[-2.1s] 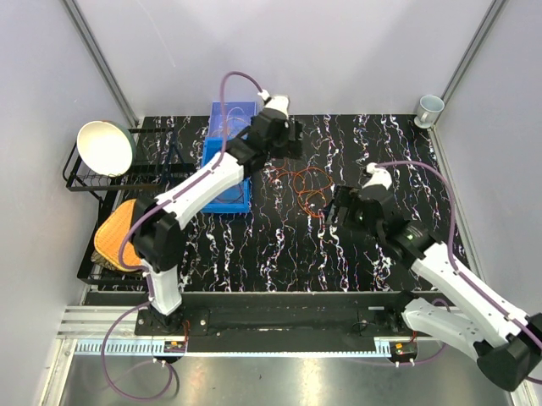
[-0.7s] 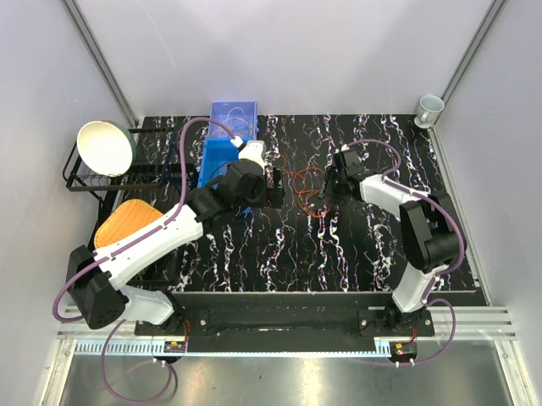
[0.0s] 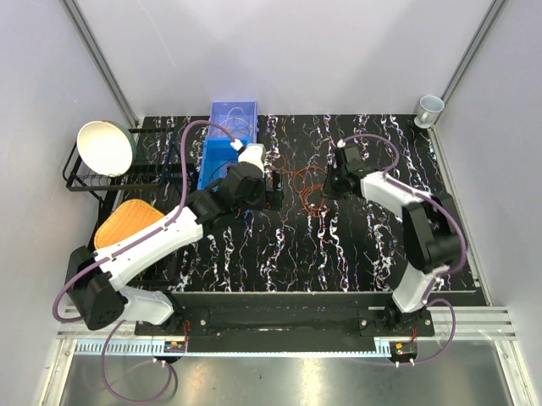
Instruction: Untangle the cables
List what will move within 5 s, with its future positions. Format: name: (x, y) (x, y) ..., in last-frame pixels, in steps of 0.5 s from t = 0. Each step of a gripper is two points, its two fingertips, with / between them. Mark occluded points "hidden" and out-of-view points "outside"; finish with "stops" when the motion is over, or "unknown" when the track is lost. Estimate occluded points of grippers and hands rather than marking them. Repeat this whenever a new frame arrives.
orange cable: (305, 184) (310, 155) (309, 166) (310, 168) (313, 168) (312, 166) (311, 168) (308, 183) (274, 225) (274, 216) (284, 208)
robot's left gripper: (253, 193)/(282, 196) (259, 193)/(286, 196) (286, 202)/(311, 213) (295, 198)/(319, 208) (299, 198)/(319, 206) (304, 193)/(320, 199) (309, 196)/(309, 196) (277, 179)/(277, 179) (275, 175)/(275, 175) (274, 168)/(274, 168) (272, 160)/(272, 160)
robot's right gripper: (322, 196)/(322, 196) (332, 130)/(332, 130) (324, 144)/(324, 144) (325, 145)/(325, 145) (330, 138)/(330, 138) (330, 138)/(330, 138) (330, 138)/(330, 138) (334, 150)/(348, 155) (330, 166)/(352, 172) (312, 181)/(322, 178) (292, 198)/(303, 193)

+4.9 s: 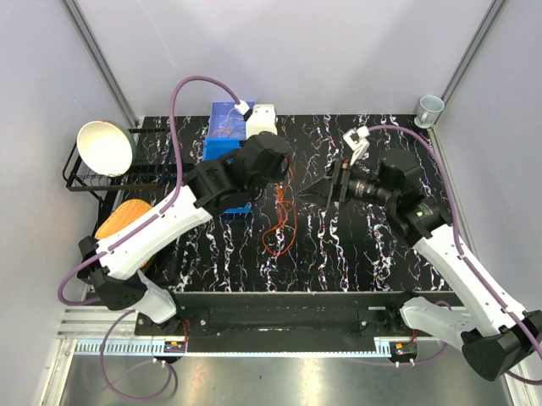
orange cable: (282, 211) (285, 202) (280, 203) (283, 205) (281, 205) (283, 200) (307, 188) (281, 221) (293, 211) (287, 218) (292, 216)
robot's left gripper: (273, 159)/(273, 159) (268, 159)/(268, 159) (266, 158)/(266, 158) (265, 157)/(265, 157) (266, 158)/(266, 158) (260, 162)/(273, 161) (242, 169)/(269, 177) (253, 189)/(269, 212) (273, 191)/(286, 211) (277, 199)/(286, 215) (287, 208)/(292, 219)
robot's right gripper: (296, 194)/(307, 190) (283, 197)/(300, 192) (271, 198)/(290, 191) (266, 194)/(283, 187) (271, 187)/(274, 186) (278, 183)/(278, 183) (305, 177)/(305, 177) (287, 206)/(287, 206) (287, 207)/(287, 207) (287, 205)/(287, 205) (286, 202)/(286, 202)

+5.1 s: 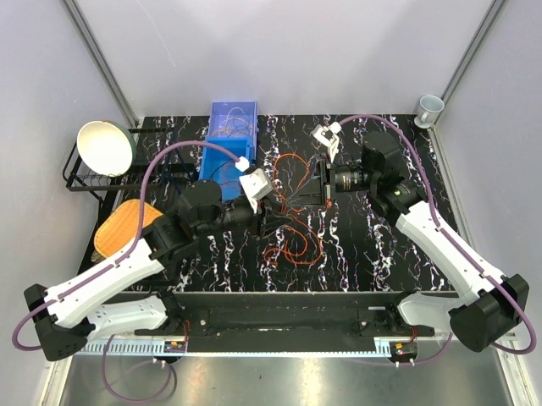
orange cable: (293, 216) (290, 210) (283, 201) (265, 131) (246, 74) (238, 115) (236, 119) (235, 126) stops
robot's left gripper: (288, 209)/(293, 218) (289, 210)/(289, 210) (275, 170)/(275, 170) (248, 96)/(248, 96) (230, 61)/(230, 61) (219, 104)/(219, 104) (207, 108)/(227, 100) (205, 105)/(228, 96) (206, 102)/(233, 94) (191, 153)/(220, 146) (210, 203)/(239, 204)
robot's right gripper: (286, 202)/(286, 202) (285, 201)/(285, 196) (304, 183)/(324, 182) (313, 200)/(334, 203) (307, 210)/(327, 213) (304, 215)/(323, 218) (302, 217)/(321, 220) (302, 217)/(321, 220) (303, 211)/(323, 214) (308, 208)/(331, 211) (326, 201)/(353, 205)

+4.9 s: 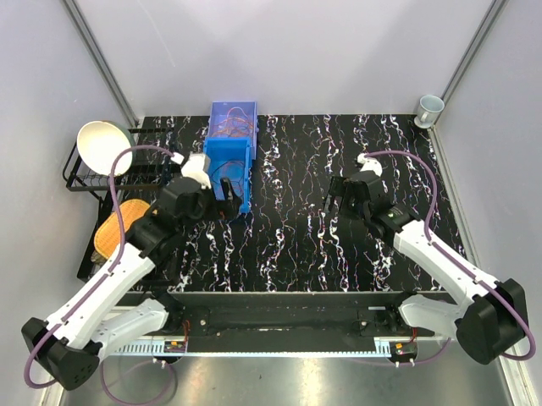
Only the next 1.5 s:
robot's left gripper: (211, 199)/(240, 199) (194, 224)/(223, 225) stops
robot's right gripper: (325, 202)/(352, 206) (324, 197)/(352, 199) (324, 198)/(351, 200) (304, 200)/(326, 194)

